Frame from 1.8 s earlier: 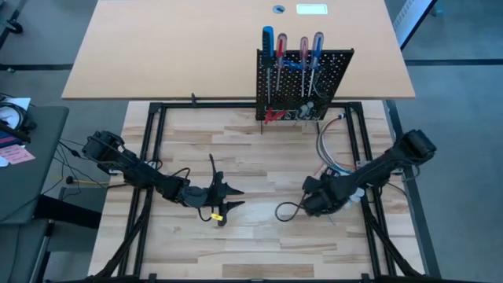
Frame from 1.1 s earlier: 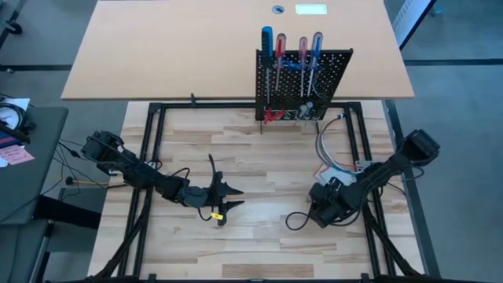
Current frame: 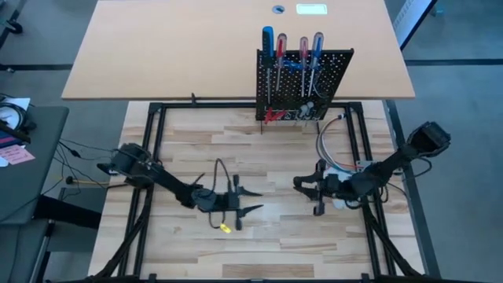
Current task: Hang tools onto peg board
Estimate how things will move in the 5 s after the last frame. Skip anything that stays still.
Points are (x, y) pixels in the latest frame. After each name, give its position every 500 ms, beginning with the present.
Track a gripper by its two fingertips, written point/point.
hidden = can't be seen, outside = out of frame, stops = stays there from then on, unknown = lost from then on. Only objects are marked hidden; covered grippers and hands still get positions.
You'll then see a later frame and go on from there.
small black clamp: (297, 182) (299, 184) (295, 186) (290, 187) (286, 188) (284, 186) (281, 177) (282, 176) (286, 158) (289, 141) (292, 125)
robot's left gripper: (261, 197)/(262, 205) (288, 179)/(289, 191) (292, 177)/(293, 190) (293, 184)/(293, 195) (292, 192)/(292, 197) (289, 186)/(289, 191) (286, 178)/(287, 182) (285, 176)/(286, 180) (285, 175)/(285, 180) (259, 169)/(262, 181) (256, 176)/(260, 187)
robot's right gripper: (293, 184)/(294, 179) (296, 186)/(296, 180) (293, 184)/(293, 177) (287, 188)/(287, 182) (283, 191)/(283, 184) (285, 194)/(287, 180) (282, 187)/(286, 173) (282, 179)/(288, 167) (279, 175)/(281, 169) (284, 150)/(287, 146) (290, 124)/(294, 120)

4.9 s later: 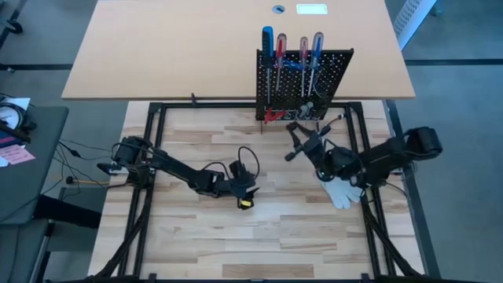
small black clamp: (292, 127) (292, 119) (291, 113) (291, 107) stops
robot's left gripper: (256, 176)/(259, 187) (256, 176)/(260, 187) (257, 176)/(260, 187) (257, 176)/(260, 187) (257, 176)/(260, 187) (257, 176)/(260, 187) (256, 169)/(260, 181) (216, 148)/(218, 152) (191, 145)/(191, 145) (191, 151)/(191, 151) (197, 157)/(197, 157)
robot's right gripper: (289, 128)/(294, 124) (288, 115)/(293, 112) (287, 114)/(292, 111) (284, 112)/(290, 109) (282, 116)/(293, 109) (286, 155)/(293, 143) (310, 190)/(311, 182) (317, 189)/(317, 189) (326, 188)/(326, 188) (329, 187)/(328, 187) (325, 188)/(324, 188)

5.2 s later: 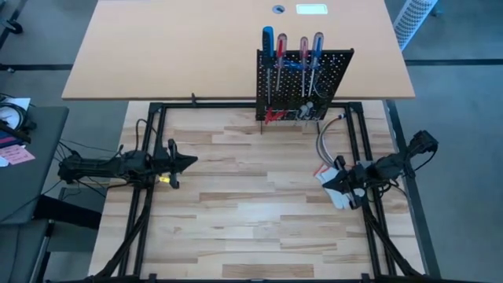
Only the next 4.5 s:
robot's right gripper: (323, 186)/(323, 185) (321, 176)/(320, 176) (318, 162)/(318, 161) stops

